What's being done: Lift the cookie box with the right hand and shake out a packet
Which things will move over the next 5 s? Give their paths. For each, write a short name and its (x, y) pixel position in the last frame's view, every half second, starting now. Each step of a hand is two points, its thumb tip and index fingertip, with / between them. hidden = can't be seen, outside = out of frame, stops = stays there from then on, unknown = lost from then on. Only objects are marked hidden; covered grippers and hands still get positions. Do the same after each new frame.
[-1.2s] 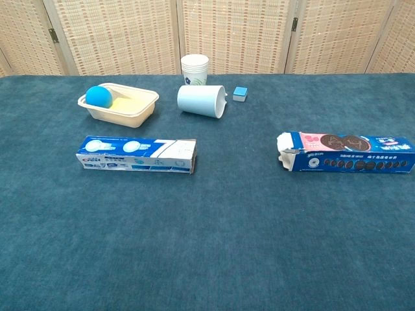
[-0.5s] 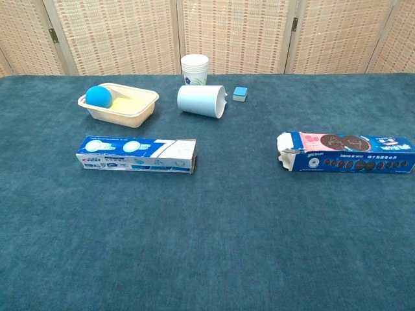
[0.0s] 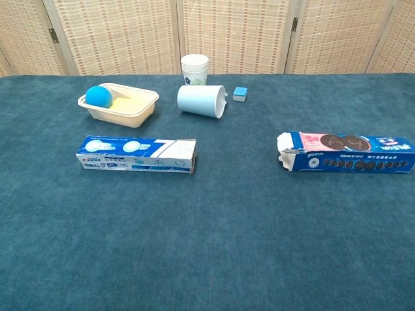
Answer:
blue and pink cookie box: (348, 153) (348, 153) (348, 153) (348, 151) (355, 140) (372, 114) (395, 72) (398, 52) (364, 65) (320, 116) (308, 150)
right robot hand: outside (414, 150)/(390, 118) (410, 163)/(389, 132) (400, 160)/(386, 133) (402, 148)/(394, 124) outside outside outside outside (378, 119)/(373, 88) (393, 143)/(377, 84)

